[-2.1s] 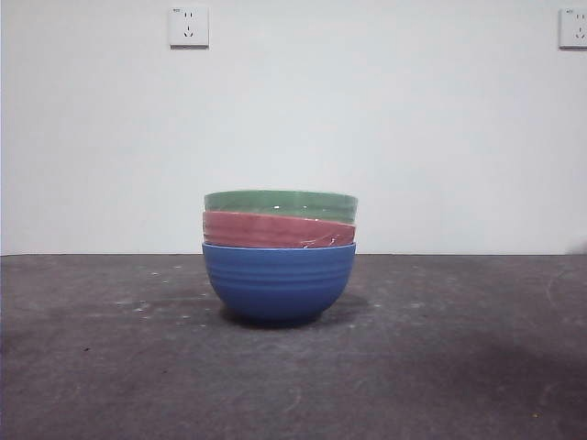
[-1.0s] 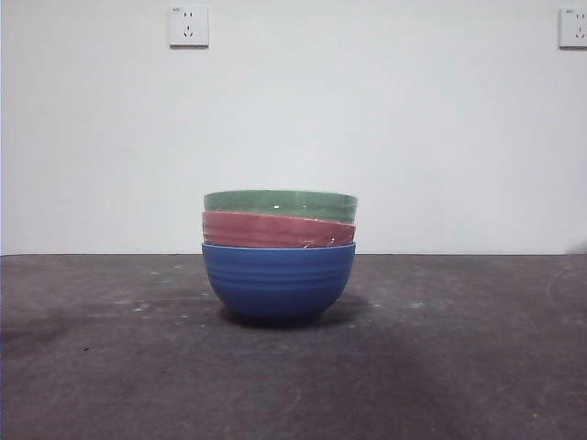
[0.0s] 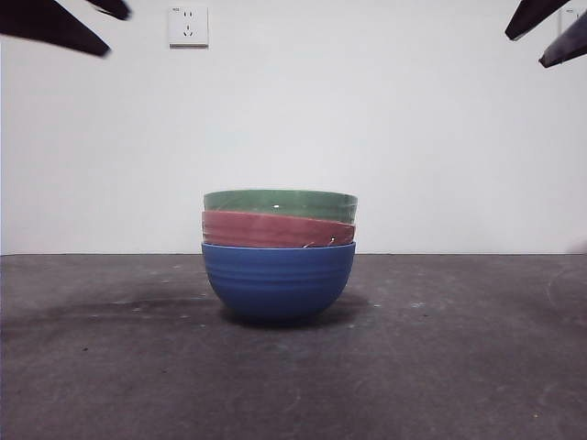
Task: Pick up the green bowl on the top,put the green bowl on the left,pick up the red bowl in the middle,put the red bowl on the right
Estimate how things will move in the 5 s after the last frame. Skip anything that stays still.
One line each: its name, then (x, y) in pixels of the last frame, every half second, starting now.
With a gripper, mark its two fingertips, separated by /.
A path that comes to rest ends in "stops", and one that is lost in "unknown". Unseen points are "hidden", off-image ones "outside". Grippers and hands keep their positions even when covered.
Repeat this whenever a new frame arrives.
green bowl: (280, 231) (280, 231) (277, 228) (273, 222) (165, 44) (85, 205) (98, 286) (98, 291) stops
red bowl: (278, 255) (278, 255) (276, 255) (272, 255) (275, 256) (275, 256) (274, 255) (275, 255) (275, 255) (275, 255) (286, 230)
left gripper: (107, 52)/(127, 16) (238, 137)/(271, 110) (286, 192)/(312, 187) (301, 195)/(309, 197) outside (127, 178)/(135, 182) (140, 261)/(158, 269) (128, 266)/(164, 280) outside outside outside
right gripper: (509, 37)/(542, 63) (504, 51)/(538, 77) (504, 54)/(537, 80) (504, 54)/(537, 80) (504, 54)/(537, 80) (505, 56)/(538, 82) (504, 56)/(537, 81) (443, 53)/(475, 81) (287, 49)/(319, 81) (219, 231)/(249, 223) (236, 213)/(244, 207)

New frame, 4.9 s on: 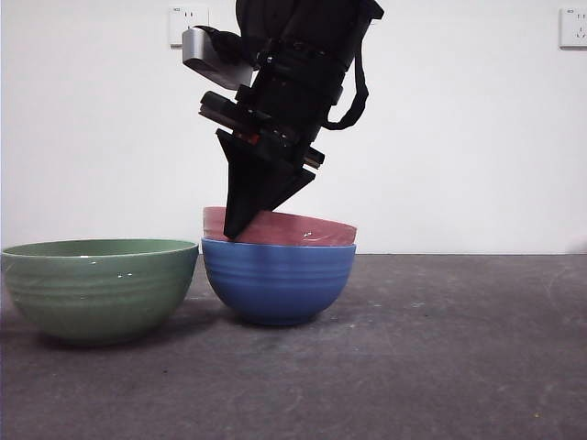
red bowl: (279, 253) (316, 143) (505, 206) (463, 269) (449, 291) stops
right gripper: (229, 237)/(238, 232) (264, 121)/(272, 116) (437, 184)/(448, 179) (387, 250)/(417, 243) (398, 61)/(436, 71) outside outside outside outside outside outside

